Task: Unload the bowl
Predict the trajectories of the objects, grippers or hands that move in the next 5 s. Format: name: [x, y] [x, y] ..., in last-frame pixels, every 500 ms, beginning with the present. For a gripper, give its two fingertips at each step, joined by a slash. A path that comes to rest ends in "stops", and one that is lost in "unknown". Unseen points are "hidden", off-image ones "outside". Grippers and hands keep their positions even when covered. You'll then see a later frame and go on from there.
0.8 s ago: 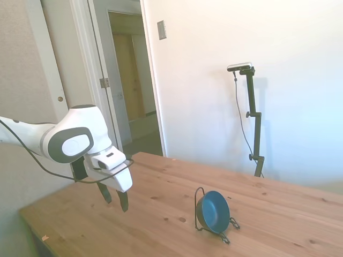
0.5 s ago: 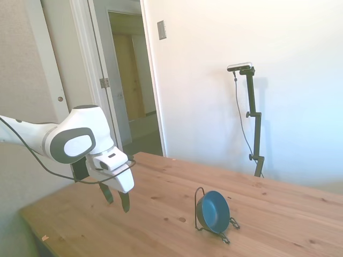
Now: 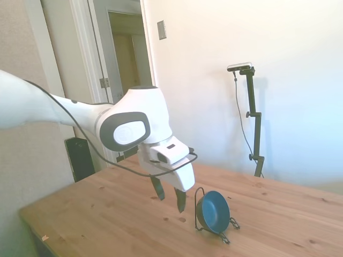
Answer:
blue bowl: [213, 212] [213, 212] [213, 212] [213, 212] [213, 212] [213, 212] [213, 212] [213, 212] [215, 212] [225, 209] [217, 209]
gripper: [180, 209]/[163, 198] [200, 207]/[177, 196] [208, 210]/[183, 198] [216, 208]/[190, 201] [214, 210]/[188, 203] [211, 213]/[186, 207] [210, 212]/[187, 207] [204, 211]/[192, 208] [199, 210]/[196, 209] [206, 204]/[206, 204] [207, 195]/[207, 195]

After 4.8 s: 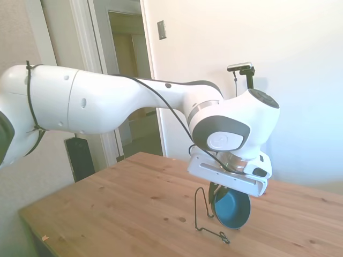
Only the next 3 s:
blue bowl: [231, 208] [197, 212] [164, 216] [152, 223] [156, 230] [159, 232] [162, 234]
gripper: [212, 201]/[212, 201] [182, 190]/[182, 190] [139, 211]/[139, 211] [130, 230]/[130, 230] [143, 234]/[143, 234] [145, 236]/[145, 236] [156, 234]/[147, 233]

